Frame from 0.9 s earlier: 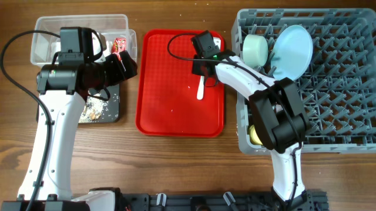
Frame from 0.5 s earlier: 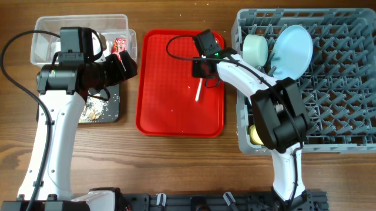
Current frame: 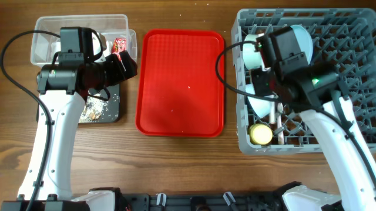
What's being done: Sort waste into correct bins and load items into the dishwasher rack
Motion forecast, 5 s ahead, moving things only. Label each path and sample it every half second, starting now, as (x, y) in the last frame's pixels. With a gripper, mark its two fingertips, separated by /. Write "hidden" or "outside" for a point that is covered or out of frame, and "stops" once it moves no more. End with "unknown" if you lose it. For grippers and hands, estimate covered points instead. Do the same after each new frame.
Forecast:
white plastic fork: (272, 95) (284, 121) stops
robot's left gripper: (108, 78)/(135, 66) (108, 78)/(135, 66) (108, 78)/(135, 66) (108, 78)/(135, 66) (108, 78)/(135, 66) (108, 78)/(135, 66) (101, 75)/(130, 63) (92, 96)/(127, 102) (107, 108)/(137, 113) (110, 111)/(139, 115) (110, 111)/(139, 115)
robot's right gripper: (270, 76)/(271, 75) (283, 88)/(300, 80) (267, 83)/(306, 69) (272, 83)/(312, 73) (254, 114)/(285, 105) stops

